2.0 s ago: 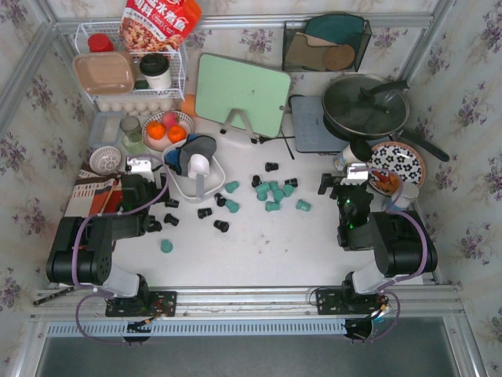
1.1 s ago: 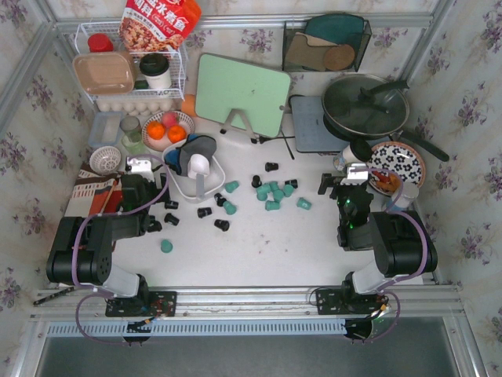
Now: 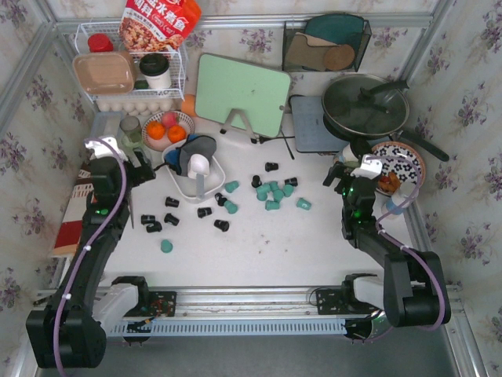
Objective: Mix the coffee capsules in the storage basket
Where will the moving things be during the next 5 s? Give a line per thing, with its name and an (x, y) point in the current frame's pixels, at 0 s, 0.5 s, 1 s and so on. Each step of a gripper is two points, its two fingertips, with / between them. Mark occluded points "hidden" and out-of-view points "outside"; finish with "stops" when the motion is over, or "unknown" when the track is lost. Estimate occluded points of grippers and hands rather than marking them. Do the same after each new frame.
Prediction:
white scoop with grey handle: (199, 174) (199, 174) (199, 174) (199, 174) (199, 174) (200, 173) (206, 164) (241, 185) (254, 191) (261, 193) (287, 187)
robot's left gripper: (120, 168)/(148, 161) (119, 191)/(144, 175) (152, 189)/(170, 180) (187, 179)/(202, 177) (190, 186)/(204, 185) (198, 188)/(202, 187) (200, 180)/(206, 180) (236, 196)/(240, 201) (246, 203)/(250, 209) (253, 201)/(256, 207) (209, 175)/(235, 192)
robot's right gripper: (331, 167)/(357, 174) (326, 163)/(353, 169) (324, 164)/(351, 168) (321, 164)/(348, 167) (319, 164)/(346, 167) (318, 165)/(345, 167) (316, 165)/(342, 166) (266, 180)/(285, 167) (270, 176)/(283, 170) (283, 179)/(283, 179) (333, 187)/(333, 187)

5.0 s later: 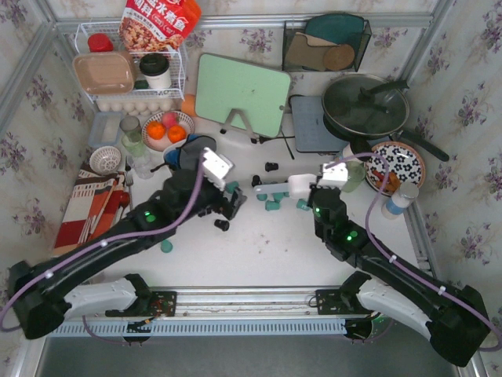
white scoop with grey handle: (287, 187) hidden hidden hidden (373, 221) stops
grey and blue oven mitt: (191, 155) (191, 155) (191, 155) (191, 155) (191, 155) (191, 155) (191, 155) (191, 155) (192, 157) (194, 154) (204, 147)
robot's left gripper: (223, 176)/(246, 196) (179, 188)/(208, 199) (175, 189)/(204, 198) (175, 189)/(205, 198) (170, 190)/(200, 196) (171, 181)/(200, 184) (175, 164)/(196, 163) (181, 165)/(197, 164) (180, 171)/(195, 171) (189, 169)/(189, 169) (189, 130)/(189, 130)
robot's right gripper: (319, 181)/(319, 181) (373, 225)/(373, 225) (379, 248)/(379, 251) (384, 226)/(388, 253) (384, 196)/(402, 221) (323, 182)/(350, 187) (296, 181)/(323, 178) (291, 184)/(318, 180) stops

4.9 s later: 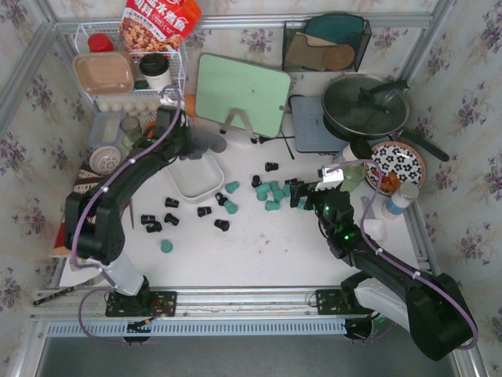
grey and blue oven mitt: (197, 143) (224, 159) (245, 182) (255, 197) (263, 196) (276, 189) (325, 185) (361, 198) (368, 217) (355, 226) (353, 226)
robot's left gripper: (190, 146)/(190, 146) (211, 152)/(211, 152) (235, 186)/(235, 186) (248, 195)/(248, 195) (258, 202)/(258, 202) (251, 192)/(257, 204) (209, 182)/(226, 192) (199, 183)/(218, 190) (196, 183)/(214, 189) stops
robot's right gripper: (291, 185)/(318, 181) (293, 178)/(320, 171) (277, 188)/(300, 170) (257, 211)/(273, 186) (249, 215)/(259, 193) (261, 202)/(262, 201) (314, 178)/(315, 178) (359, 200)/(361, 201) (360, 205)/(361, 206) (342, 222)/(343, 223) (350, 216)/(365, 233)

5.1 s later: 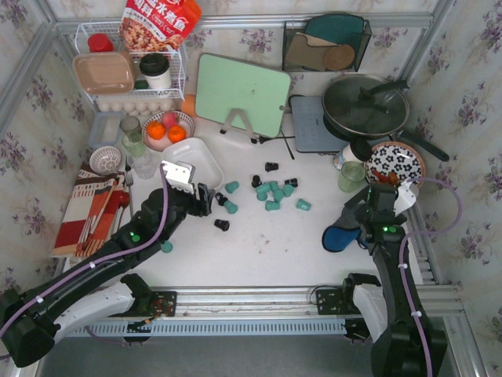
white storage basket: (194, 170) (194, 170) (194, 170) (194, 170) (194, 170) (194, 170) (199, 173) (208, 152) (211, 152) (213, 156) (217, 158)
teal coffee capsule: (231, 207) (231, 207) (231, 207) (231, 207) (231, 207) (231, 207) (236, 211) stops
black coffee capsule: (220, 200) (220, 200) (220, 200) (220, 200) (220, 200) (220, 200) (223, 212) (224, 218) stops
black coffee capsule: hidden hidden hidden (204, 211) (204, 211) (204, 211) (204, 220) (204, 226) stops
robot's left gripper: (195, 184)/(214, 190) (196, 185)/(215, 191) (195, 184)/(214, 190) (192, 183)/(214, 188) (176, 174)/(202, 175) (163, 185)/(180, 182) (175, 186)/(179, 186) (181, 157)/(181, 157) (192, 138)/(192, 138) (199, 142)/(200, 144) (189, 116)/(207, 134)
robot's right gripper: (355, 203)/(375, 223) (358, 181)/(384, 198) (320, 166)/(351, 170) (318, 157)/(347, 162) (290, 187)/(316, 183) (277, 189)/(301, 183) (274, 190)/(298, 183) (273, 191)/(296, 184) (272, 191)/(294, 185) (269, 195)/(291, 187) (268, 196)/(290, 188)

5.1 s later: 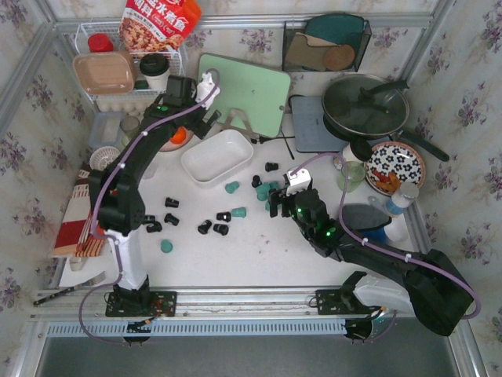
teal coffee capsule: (166, 246) (166, 246) (166, 246) (166, 246) (166, 246) (167, 246) (169, 238) (173, 210) hidden hidden (204, 158)
robot's left gripper: (187, 111)/(207, 128) (159, 129)/(188, 137) (134, 189)/(165, 188) (138, 234)/(165, 226) (156, 253)/(172, 246) (162, 246)/(172, 243) (164, 241)/(169, 240) (169, 207)/(175, 206) (185, 155)/(191, 155) (196, 152)/(201, 152) (194, 153)/(206, 152)
robot's right gripper: (268, 196)/(291, 188) (271, 194)/(294, 187) (270, 194)/(294, 187) (270, 194)/(293, 187) (270, 195)/(293, 187) (269, 195)/(292, 188) (268, 196)/(291, 188) (269, 194)/(293, 187) (277, 192)/(301, 187) stops

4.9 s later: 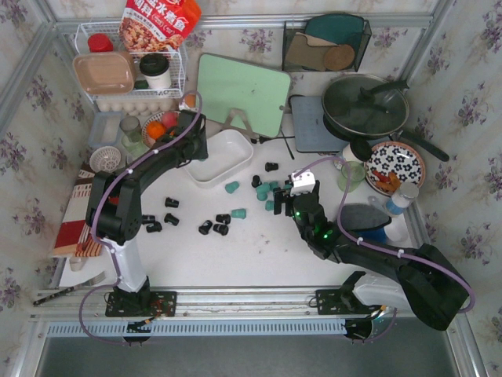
teal coffee capsule: (202, 156) (215, 169) stops
robot's left gripper: (197, 153)/(204, 153) (190, 148)/(208, 147) (180, 150)/(200, 149) (162, 188)/(187, 187) (161, 203)/(185, 202) (168, 201)/(192, 199) stops
robot's right gripper: (276, 193)/(301, 188) (275, 194)/(300, 188) (274, 194)/(299, 188) (274, 197)/(298, 191) (269, 198)/(292, 193) (279, 197)/(302, 198) (293, 200)/(315, 207) (296, 202)/(313, 209) (299, 202)/(311, 206) (276, 174)/(289, 176) (219, 150)/(231, 146)

